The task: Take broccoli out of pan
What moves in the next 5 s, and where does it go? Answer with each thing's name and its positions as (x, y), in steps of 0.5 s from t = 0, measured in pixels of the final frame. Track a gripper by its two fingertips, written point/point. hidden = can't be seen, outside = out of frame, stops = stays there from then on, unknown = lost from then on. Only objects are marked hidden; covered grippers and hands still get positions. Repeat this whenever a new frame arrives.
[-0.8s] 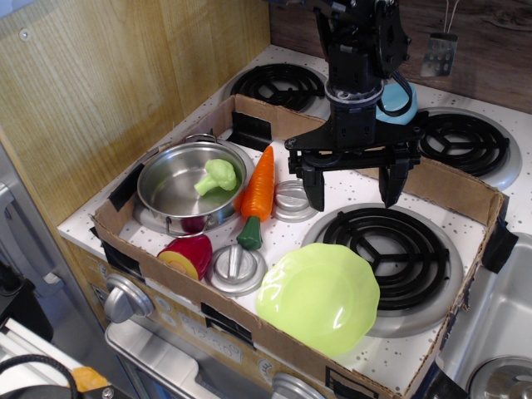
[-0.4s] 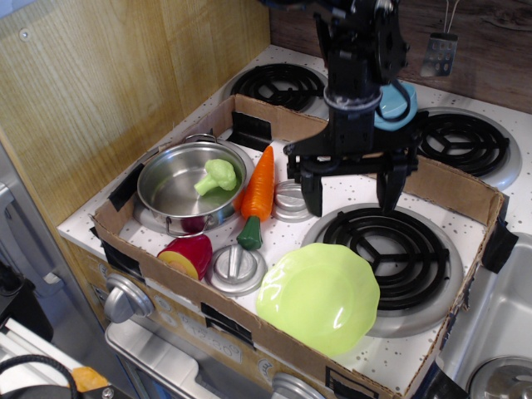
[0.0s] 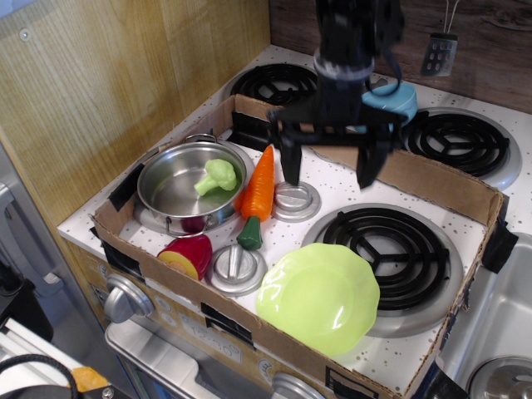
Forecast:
green toy broccoli: (217, 176) (217, 176) (217, 176) (217, 176) (217, 176) (216, 176) (216, 175) (215, 175) (208, 175) (250, 161) (329, 137)
steel pan: (192, 185) (192, 185) (192, 185) (192, 185) (192, 185) (194, 185) (199, 183) stops
orange toy carrot: (258, 198) (258, 198) (258, 198) (258, 198) (258, 198) (260, 200) (264, 204) (266, 207) stops
black robot gripper: (293, 185)/(364, 188) (233, 131)/(306, 135) (191, 123)/(261, 123) (173, 152)/(241, 145) (175, 168)/(241, 160) (177, 181)/(241, 174) (179, 192)/(241, 185) (183, 195)/(240, 189) (180, 197)/(233, 193) (221, 184)/(277, 183) (299, 163)/(361, 161)

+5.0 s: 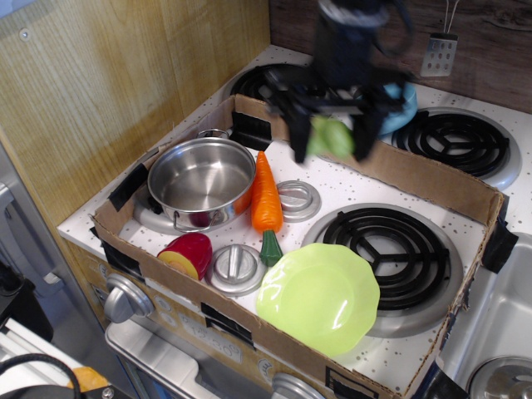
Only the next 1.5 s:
green toy broccoli: (329, 137) (379, 201) (385, 229) (387, 248)
light green plate: (318, 298) (316, 299) (306, 302) (307, 303)
black robot gripper: (299, 163)/(361, 161) (352, 232)/(410, 219) (348, 259)/(416, 245) (331, 163)/(403, 150)

